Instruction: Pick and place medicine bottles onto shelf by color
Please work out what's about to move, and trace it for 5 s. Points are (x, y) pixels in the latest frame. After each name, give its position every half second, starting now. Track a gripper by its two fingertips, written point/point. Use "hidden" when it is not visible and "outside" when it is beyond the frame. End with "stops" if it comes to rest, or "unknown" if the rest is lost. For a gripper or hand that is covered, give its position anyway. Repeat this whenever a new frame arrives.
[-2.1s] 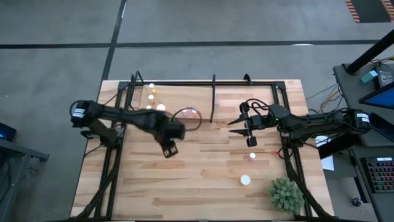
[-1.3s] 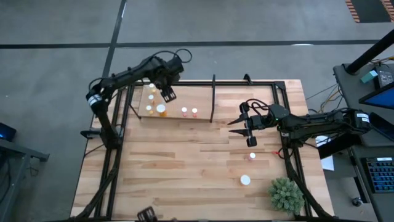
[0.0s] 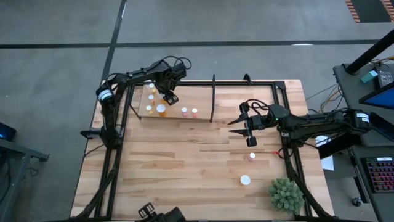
robot's left gripper: (162, 93)/(166, 98) (162, 93)/(165, 98) (161, 92)/(166, 99) (161, 88)/(166, 96) (194, 127)/(195, 139) (186, 145)/(184, 157) (179, 139)/(178, 152) (173, 134)/(173, 147) stops
robot's right gripper: (229, 130)/(228, 124) (229, 130)/(228, 124) (229, 130)/(228, 124) (228, 130)/(227, 125) (227, 128)/(226, 123) (227, 128)/(226, 123) (230, 148)/(228, 143) (244, 150)/(246, 147) (253, 159)/(257, 156) (248, 160)/(256, 153) (249, 159)/(253, 156)

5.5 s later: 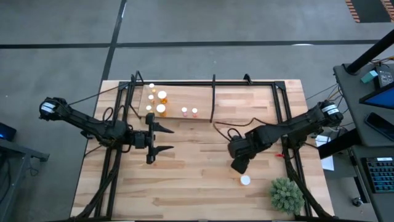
robot's left gripper: (174, 133)/(174, 146) (173, 124)/(175, 137) (171, 122)/(173, 135) (165, 119)/(167, 132) stops
robot's right gripper: (240, 162)/(242, 158) (205, 129)/(205, 125) (191, 91)/(192, 87) (192, 93)/(193, 90) (190, 100)/(191, 97) (190, 102)/(191, 98) (190, 102)/(191, 98) (190, 102)/(191, 98) (190, 102)/(191, 98) (190, 103)/(191, 97) (189, 99)/(191, 93)

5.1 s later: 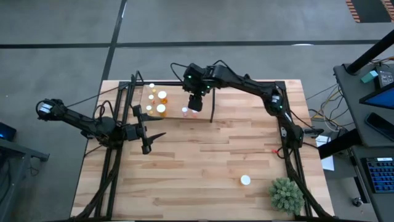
robot's left gripper: (163, 120)/(166, 132) (166, 120)/(169, 132) (188, 112)/(190, 120) (193, 104)/(193, 104) (191, 97)/(191, 97) (192, 99)/(192, 99) (189, 98)/(189, 98) (186, 98)/(186, 98) (186, 96)/(186, 96) (199, 118)/(199, 118) (200, 144)/(200, 144)
robot's right gripper: (190, 99)/(191, 93) (205, 118)/(205, 114) (218, 126)/(218, 123) (226, 126)/(226, 124) (226, 126)/(226, 125) (226, 126)/(226, 125) (226, 126)/(226, 124) (226, 126)/(226, 124) (226, 126)/(226, 124) (227, 130)/(227, 128) (235, 151)/(234, 149)

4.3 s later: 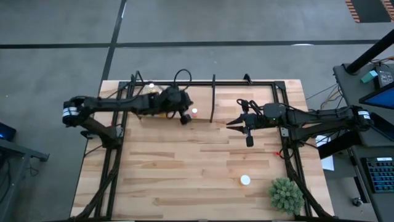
large amber pill bottle: (245, 180) (245, 180) (245, 180) (245, 180) hidden hidden hidden hidden (202, 146) stops
robot's left gripper: (192, 102)/(192, 102) (202, 140)/(202, 140) (193, 142)/(193, 142) (192, 144)/(192, 144) (192, 144)/(192, 144) (192, 144)/(192, 144) (192, 145)/(192, 145) (188, 142)/(188, 142) (180, 138)/(180, 138) (181, 138)/(181, 138) (193, 145)/(193, 145)
robot's right gripper: (226, 127)/(226, 125) (230, 142)/(230, 141) (245, 164)/(245, 162) (250, 181)/(248, 172) (249, 188)/(245, 174) (244, 184)/(241, 174) (234, 175)/(232, 166) (209, 151)/(208, 143) (202, 148)/(201, 141) (208, 148)/(206, 137) (216, 147)/(213, 135)

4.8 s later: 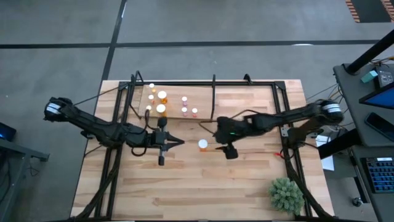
robot's left gripper: (184, 142)/(184, 142) (201, 143)/(202, 148) (202, 137)/(204, 150) (203, 138)/(205, 148) (205, 137)/(206, 145) (194, 109)/(197, 118) (167, 76)/(172, 81) (165, 80)/(171, 84) (164, 83)/(170, 87) (163, 80)/(171, 86) (167, 80)/(170, 84)
robot's right gripper: (214, 148)/(212, 138) (224, 141)/(221, 129) (230, 141)/(227, 128) stops

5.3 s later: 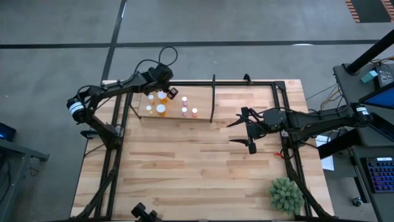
robot's left gripper: (168, 82)/(168, 82) (167, 83)/(167, 83) (167, 84)/(167, 84) (165, 83)/(165, 83) (167, 78)/(167, 78) (182, 111)/(182, 111) (163, 124)/(163, 124) (158, 93)/(158, 93) (154, 83)/(154, 83) (150, 82)/(150, 82) (150, 84)/(150, 84)
robot's right gripper: (229, 140)/(227, 127) (229, 140)/(227, 127) (229, 140)/(227, 127) (229, 140)/(227, 127) (229, 140)/(227, 127) (229, 141)/(226, 128) (230, 133)/(228, 121) stops

